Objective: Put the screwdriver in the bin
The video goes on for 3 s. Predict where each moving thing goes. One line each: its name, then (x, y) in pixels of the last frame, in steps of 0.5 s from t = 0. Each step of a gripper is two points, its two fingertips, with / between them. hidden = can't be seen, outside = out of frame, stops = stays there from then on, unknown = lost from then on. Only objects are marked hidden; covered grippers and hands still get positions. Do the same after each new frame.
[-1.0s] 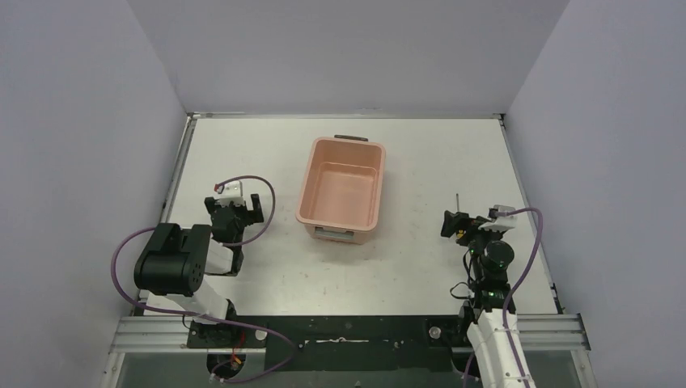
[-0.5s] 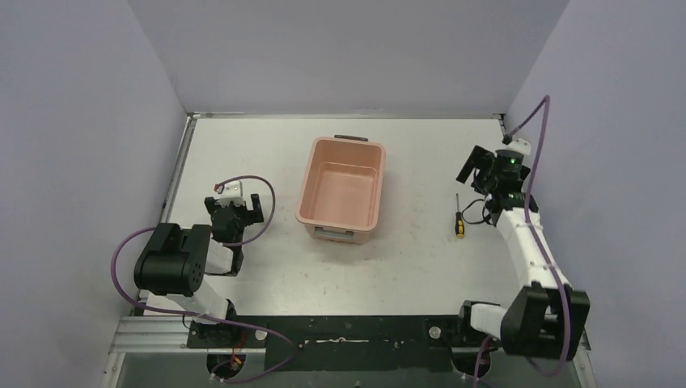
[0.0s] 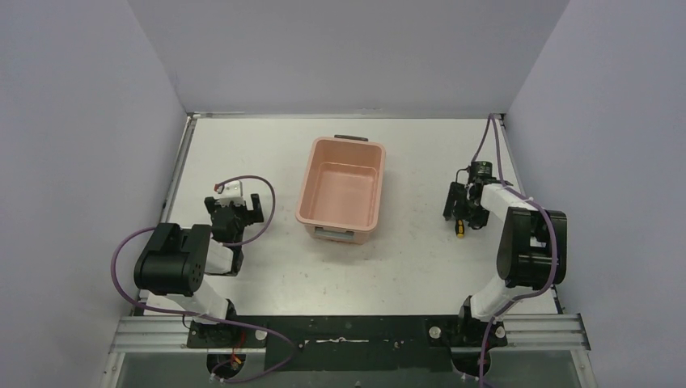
yellow and black screwdriver: (459, 217) (459, 199) (375, 156) (340, 199) hidden (339, 208) (339, 208)
right gripper: (447, 219)/(473, 226) (454, 204)/(463, 206) (372, 166)/(381, 168) (336, 209)/(349, 207) (347, 202)/(366, 199) (380, 169)/(401, 172) (422, 194)/(442, 202)

